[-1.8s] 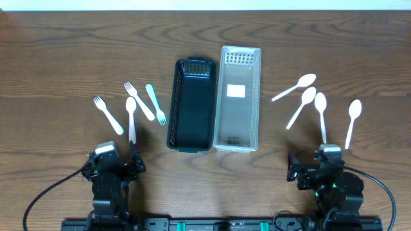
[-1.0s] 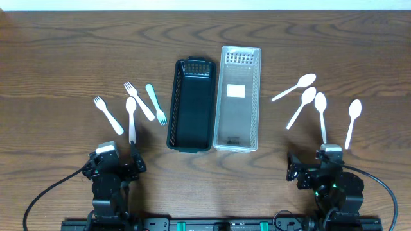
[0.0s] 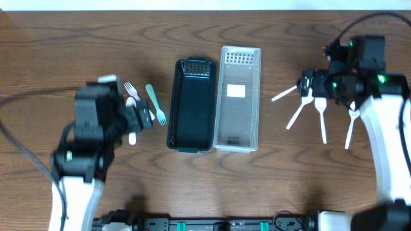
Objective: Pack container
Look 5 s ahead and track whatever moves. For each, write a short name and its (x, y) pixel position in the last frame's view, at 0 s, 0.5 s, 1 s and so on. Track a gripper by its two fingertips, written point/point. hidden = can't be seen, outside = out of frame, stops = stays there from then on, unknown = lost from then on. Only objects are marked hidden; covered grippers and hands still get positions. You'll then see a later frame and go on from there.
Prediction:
white plastic spoon: (322, 115) (322, 115) (322, 115) (322, 115) (306, 90) (274, 74) (235, 95) (231, 100) stops
white plastic spoon: (353, 121) (353, 121) (353, 121) (353, 121) (353, 121) (353, 121) (353, 121) (353, 121) (353, 121) (351, 122) (321, 95)
robot's left gripper: (111, 109)/(145, 104) (96, 101)/(131, 93) stops
robot's right gripper: (297, 81)/(329, 84) (314, 101)/(335, 107) (317, 113)/(333, 117) (318, 118)/(327, 120) (324, 117)/(324, 117) (262, 74)/(263, 74) (231, 91)/(243, 91) (352, 77)/(370, 87) (346, 114)/(361, 124) (346, 119)/(354, 124) (336, 116)/(336, 116)

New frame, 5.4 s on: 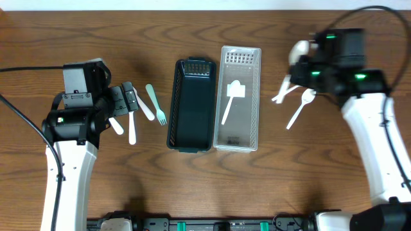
white plastic spoon: (292, 68) (271, 82) (250, 95) (238, 103) stops
white plastic spoon: (302, 106) (302, 106) (302, 106) (301, 105) (297, 104) (295, 103) (295, 103) (295, 103) (294, 105) (278, 94) (245, 87)
robot's right gripper: (291, 70)/(292, 70) (227, 86)/(237, 87) (309, 56)/(320, 60) (314, 97)/(324, 103) (302, 101)/(313, 107) (301, 97)/(312, 102) (293, 93)/(305, 98) (289, 98)/(299, 102) (294, 106)/(297, 107) (280, 87)/(281, 87) (231, 94)/(239, 95)

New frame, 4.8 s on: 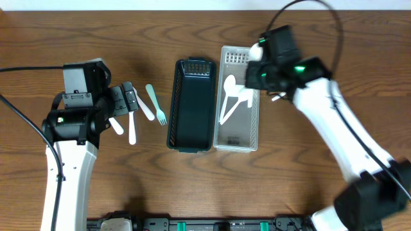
white plastic spoon: (254, 71) (235, 103) stops
white plastic spoon: (296, 86) (296, 86) (296, 87) (296, 90) (291, 94) (264, 100) (237, 106) (226, 108) stops
robot's left gripper: (96, 101)/(130, 93) (96, 101)/(130, 93) (96, 101)/(130, 93) (96, 101)/(130, 93) (96, 101)/(130, 93) (96, 101)/(130, 93) (96, 103)/(130, 94) (94, 109)/(128, 99) (101, 129)/(121, 115) (110, 130)/(124, 118) (116, 126)/(117, 125)
robot's right gripper: (249, 78)/(250, 78) (236, 82)/(249, 83) (301, 79)/(308, 84) (293, 87)/(301, 94) (297, 92)/(297, 92) (279, 60)/(279, 60) (227, 97)/(240, 98) (284, 55)/(304, 62) (333, 68)/(355, 84) (332, 69)/(354, 85) (332, 72)/(354, 87)

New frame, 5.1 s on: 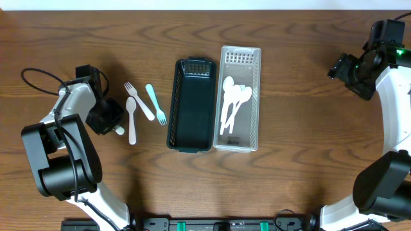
white plastic fork: (107, 117) (147, 109) (187, 101) (184, 110) stops
white thick-handled spoon: (132, 119) (132, 119) (132, 119) (132, 119) (132, 119) (131, 118) (129, 116) (168, 94) (191, 103) (194, 107) (194, 107)
robot's left gripper: (116, 127)/(118, 126) (131, 89)/(133, 88) (191, 113)/(194, 113) (157, 103)/(177, 105) (121, 117)/(140, 114) (123, 121)/(136, 119) (128, 126)/(130, 126) (165, 84)/(167, 84) (175, 100)/(192, 101) (128, 87)/(143, 78) (129, 103)/(139, 95)

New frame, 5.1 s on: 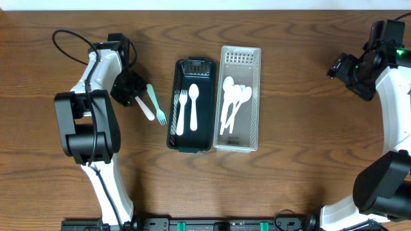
white plastic fork: (139, 101) (137, 99) (149, 85) (197, 101) (200, 110) stops
mint green plastic fork: (156, 105) (156, 105) (156, 105) (156, 105) (156, 105) (156, 105) (156, 105) (156, 105) (157, 106) (161, 83) (181, 92)
robot's left gripper: (130, 104)/(140, 97) (135, 105)/(136, 104) (152, 68)/(153, 68) (183, 97)/(205, 101) (139, 77)/(163, 69) (143, 92)/(161, 84) (142, 94)/(156, 88) (146, 98)/(155, 95) (153, 99)/(157, 97) (149, 72)/(152, 72) (200, 90)/(201, 90)

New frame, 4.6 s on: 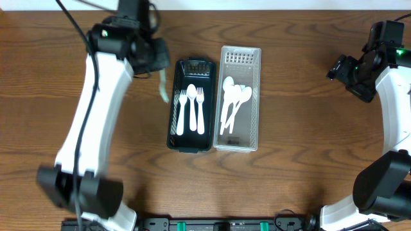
mint green plastic fork: (162, 77) (186, 96) (190, 98) (190, 98) (185, 98) stops
robot's left gripper: (159, 62)/(159, 62) (199, 96)/(200, 96) (166, 85)/(188, 89) (123, 90)/(157, 89) (83, 97)/(113, 91) (62, 143)/(95, 137) (52, 164)/(102, 157) stops
robot's right gripper: (331, 75)/(354, 91) (330, 76)/(354, 92) (303, 81)/(305, 82) (255, 83)/(255, 83) (274, 83)/(274, 83) (345, 71)/(345, 71) (323, 121)/(370, 112) (317, 145)/(360, 138) (323, 130)/(368, 123) (298, 145)/(334, 140) (290, 154)/(323, 149)

